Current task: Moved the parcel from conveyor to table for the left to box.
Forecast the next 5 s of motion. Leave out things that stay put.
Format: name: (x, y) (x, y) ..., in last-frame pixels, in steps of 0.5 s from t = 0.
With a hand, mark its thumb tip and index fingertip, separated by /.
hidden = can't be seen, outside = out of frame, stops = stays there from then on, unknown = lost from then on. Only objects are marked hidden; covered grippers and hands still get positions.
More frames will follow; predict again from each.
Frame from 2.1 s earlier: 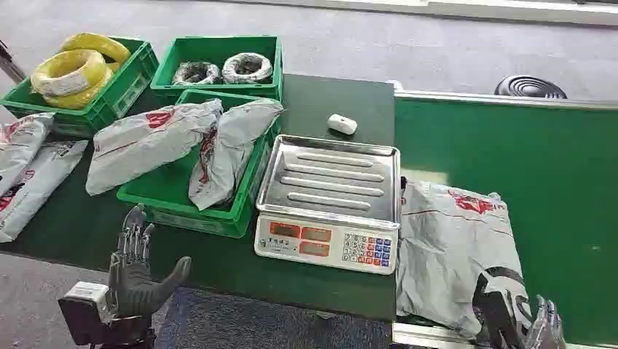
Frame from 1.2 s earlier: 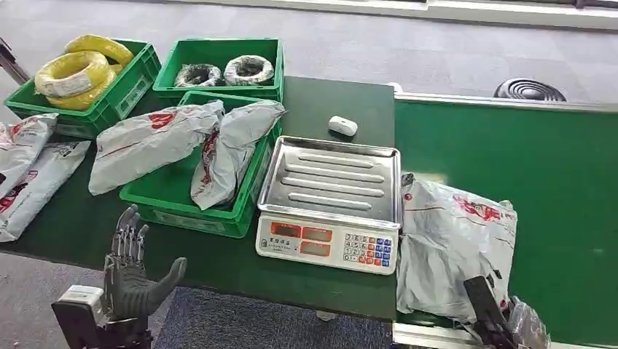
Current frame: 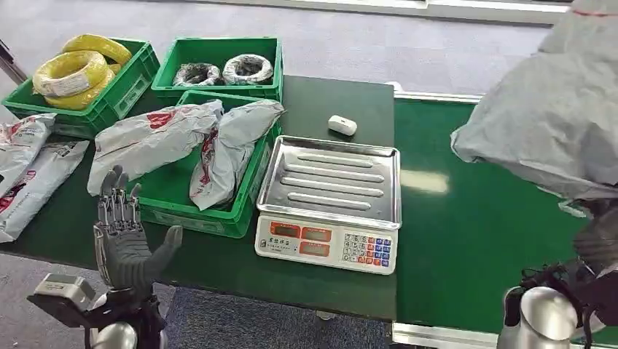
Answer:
grey plastic parcel with red and black print: (565, 111) (521, 77) (351, 147) (335, 152) (320, 158) (318, 155) (320, 149) (321, 152) (322, 154) stops
left robot hand: (176, 228)/(138, 186) (167, 223)/(127, 182) (160, 205)/(121, 166) (170, 197)/(128, 155) (179, 190)/(135, 144) (194, 188)/(152, 143) (210, 189)/(171, 144) (260, 192)/(230, 140) (310, 195)/(290, 137) (359, 198)/(350, 133) (354, 210)/(351, 160)
right robot hand: (594, 188)/(613, 159) (558, 143)/(581, 114) (398, 147)/(409, 125) (364, 165)/(373, 143) (330, 184)/(336, 160) (331, 197)/(342, 163) (340, 209)/(360, 163) (393, 211)/(437, 168) (446, 213)/(513, 174) (499, 215)/(590, 179) (507, 222)/(604, 191)

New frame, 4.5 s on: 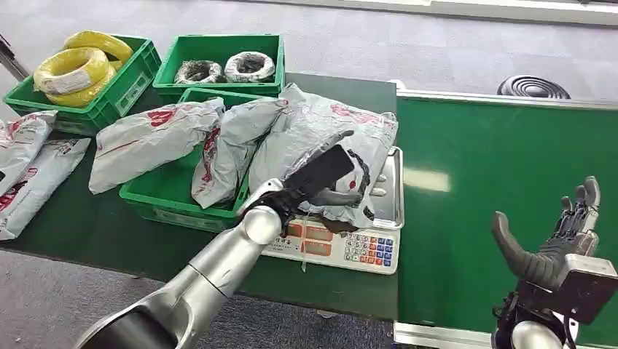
grey plastic parcel with red and black print: (323, 156) (323, 158) (324, 160) (328, 160) (338, 163) (348, 166) (326, 135) (288, 106) (116, 68) (118, 88) (181, 108)
left robot hand: (359, 198)/(350, 133) (354, 210)/(351, 160) (349, 220)/(352, 183) (351, 225)/(356, 190) (365, 228)/(372, 186) (363, 188)/(361, 151) (337, 128)/(330, 99) (289, 85)/(276, 53) (91, 42)/(56, 26) (100, 57)/(72, 38) (188, 83)/(171, 55)
right robot hand: (499, 215)/(590, 179) (507, 222)/(604, 191) (513, 228)/(616, 201) (512, 230)/(615, 203) (507, 226)/(606, 198) (503, 226)/(596, 197) (501, 227)/(594, 198) (500, 229)/(593, 201) (498, 237)/(587, 211) (487, 234)/(569, 207) (482, 229)/(560, 201)

